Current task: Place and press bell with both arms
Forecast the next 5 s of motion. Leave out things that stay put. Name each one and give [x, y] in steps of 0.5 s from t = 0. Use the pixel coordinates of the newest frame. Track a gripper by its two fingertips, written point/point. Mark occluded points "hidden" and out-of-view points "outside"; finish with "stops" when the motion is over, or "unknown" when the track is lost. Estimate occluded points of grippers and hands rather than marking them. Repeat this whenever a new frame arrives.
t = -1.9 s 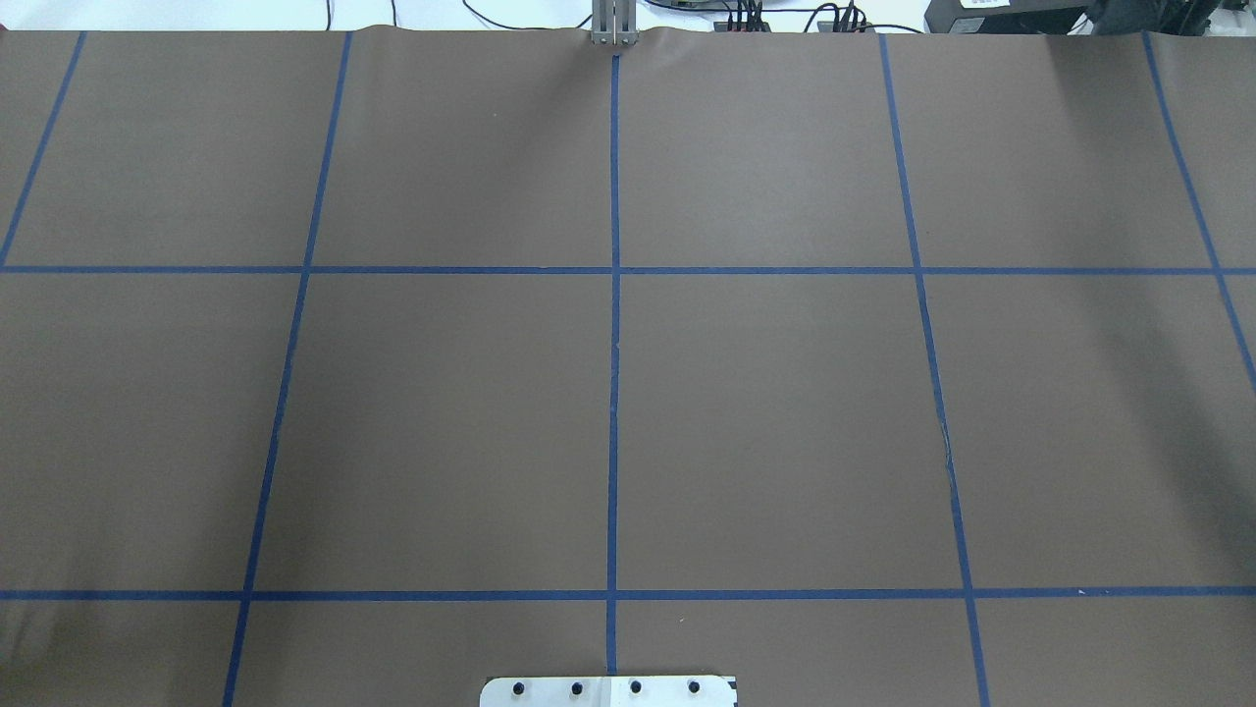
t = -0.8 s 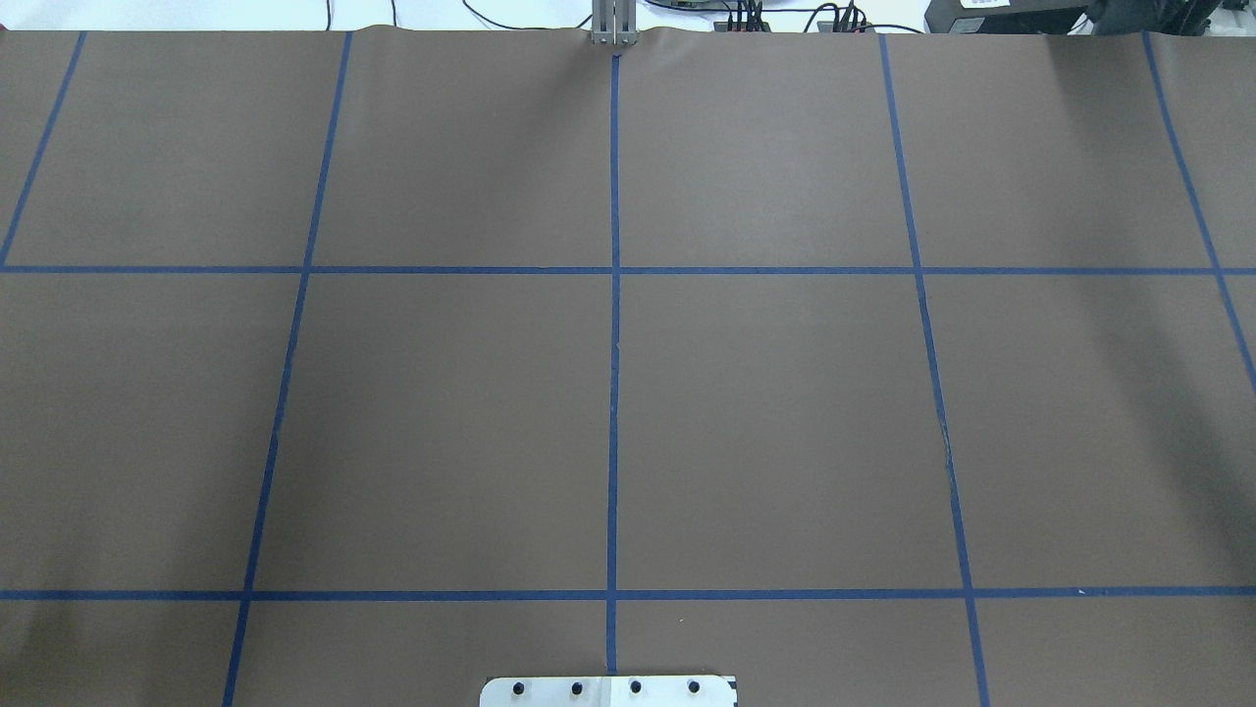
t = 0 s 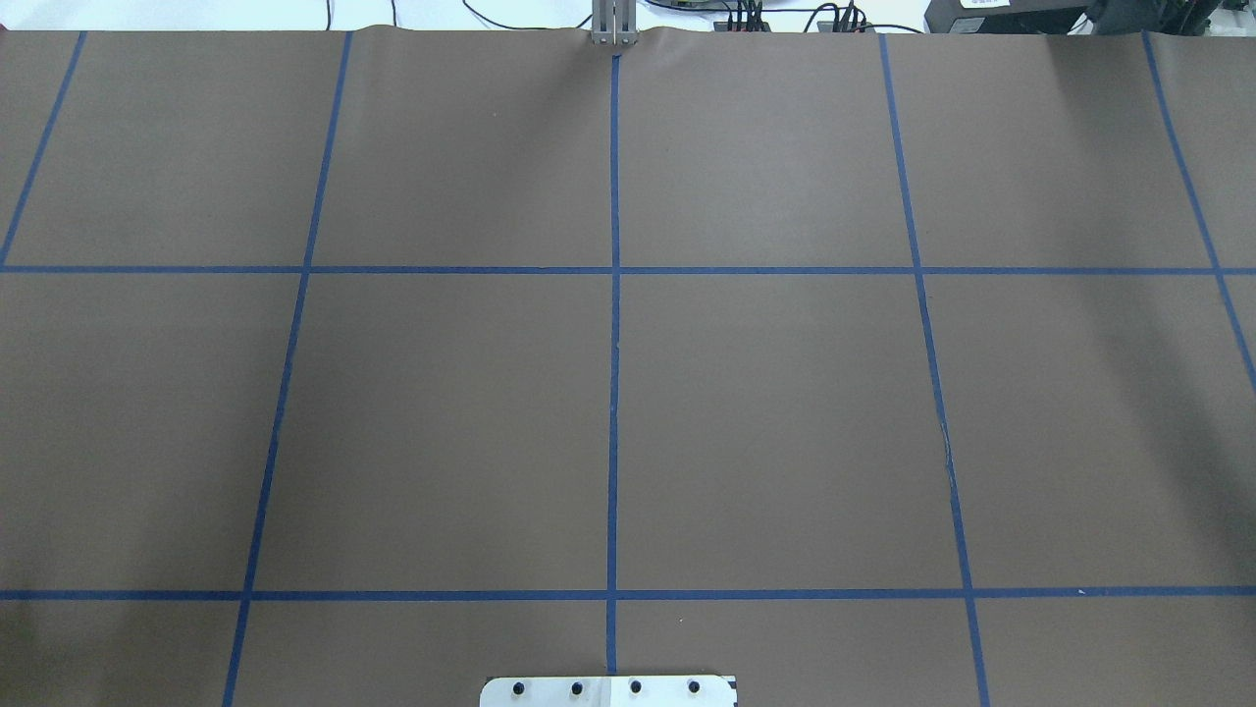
robot's left gripper: outside outside outside outside outside outside outside outside outside [117, 238]/[175, 219] [287, 182]/[341, 177]

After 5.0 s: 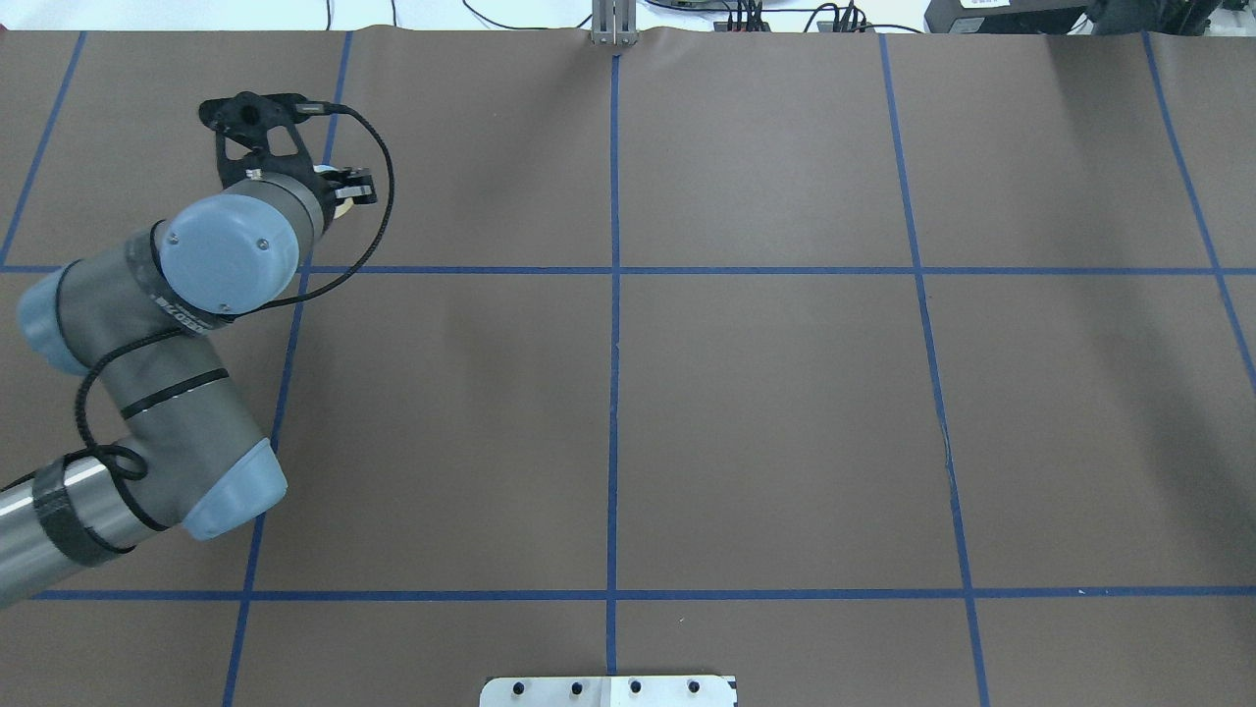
light blue bell: [328, 192] [451, 207] [571, 222] [612, 241] [616, 257] [617, 272] stops
robot's left gripper: [287, 182]/[341, 177] [430, 183]/[478, 188] [547, 205]/[593, 212] [592, 220]/[636, 228] [601, 243]/[645, 251] [599, 251]/[642, 260] [593, 249]/[655, 261] [589, 211]/[656, 223] [481, 158]/[546, 170] [299, 133]/[363, 151] [149, 137]/[214, 157]
robot's right gripper: outside outside outside outside outside outside outside outside [1109, 166]/[1184, 161] [871, 177]/[947, 179] [745, 211]/[767, 211]

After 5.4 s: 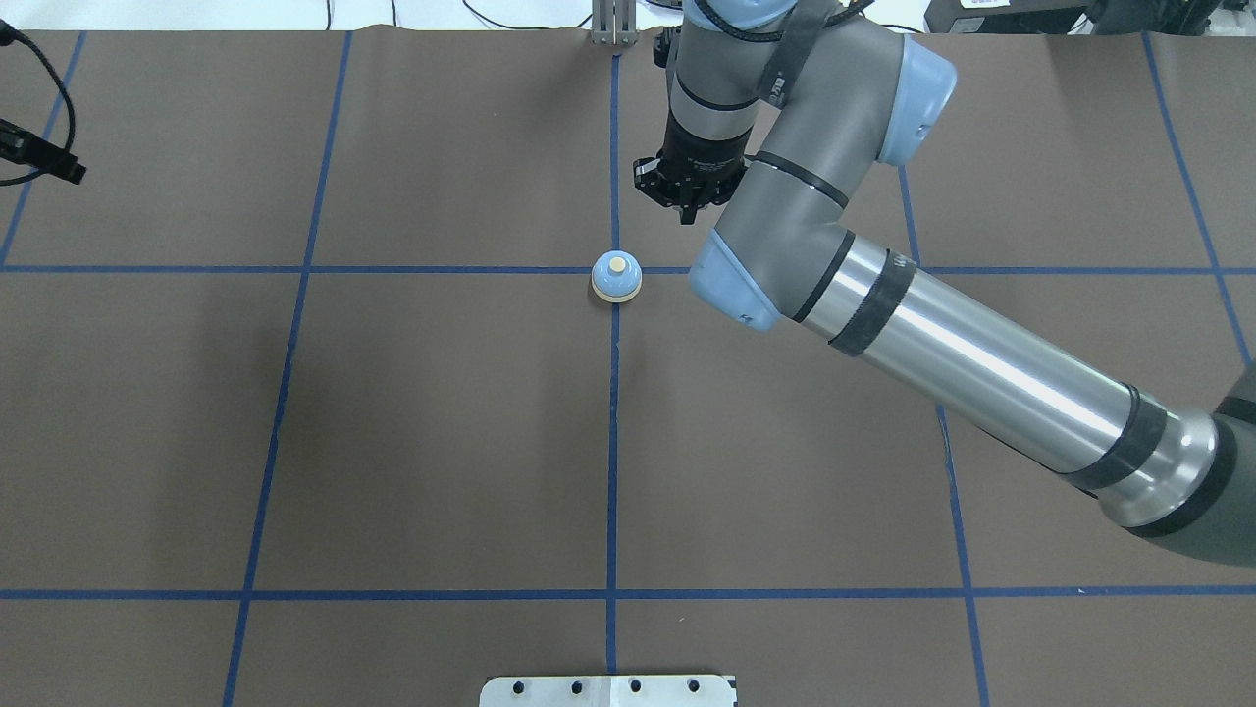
robot's left gripper: [20, 143]/[91, 172] outside outside outside outside outside outside outside outside outside outside
robot's right gripper: [688, 220]/[688, 220] [637, 227]/[637, 227] [614, 231]/[614, 231] [615, 250]/[615, 250] [618, 257]/[618, 257] [621, 261]/[621, 261] [619, 266]/[619, 266] [602, 234]/[602, 234] [656, 199]/[695, 199] [860, 181]/[935, 173] [1097, 200]/[1166, 184]

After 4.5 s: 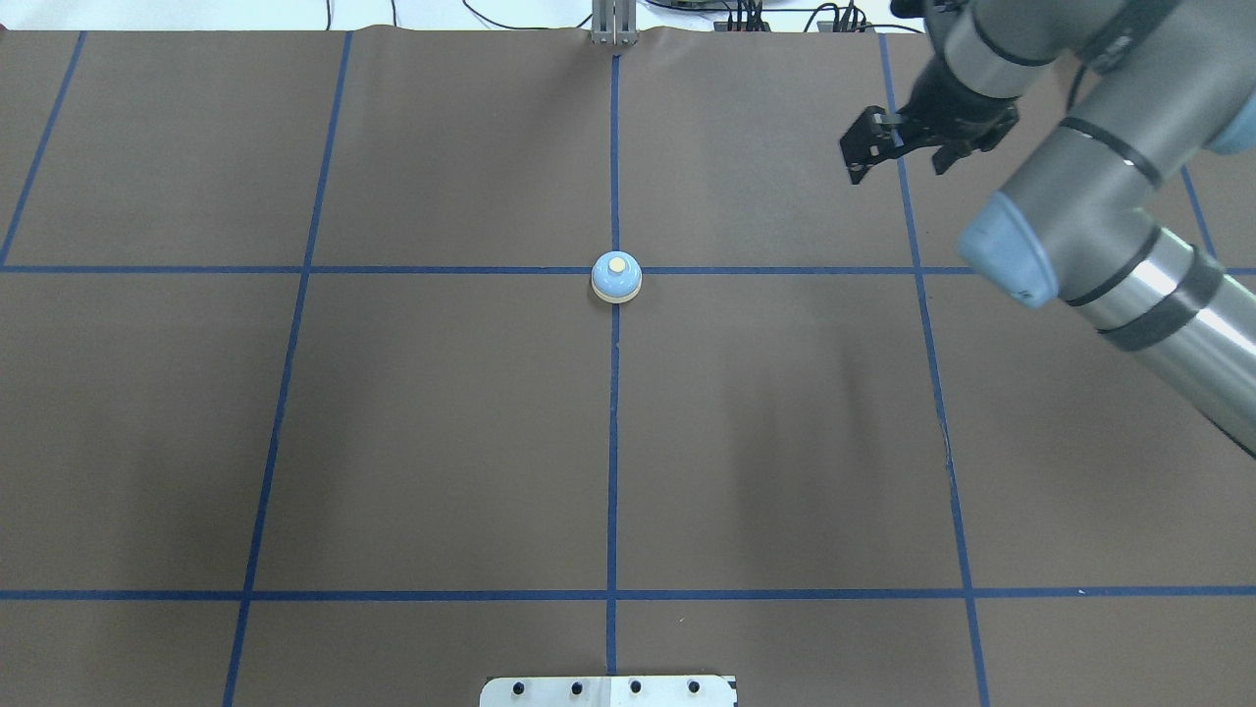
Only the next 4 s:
robot's right gripper: [842, 182]/[918, 174] [1075, 197]/[1145, 182] outside outside outside outside stops

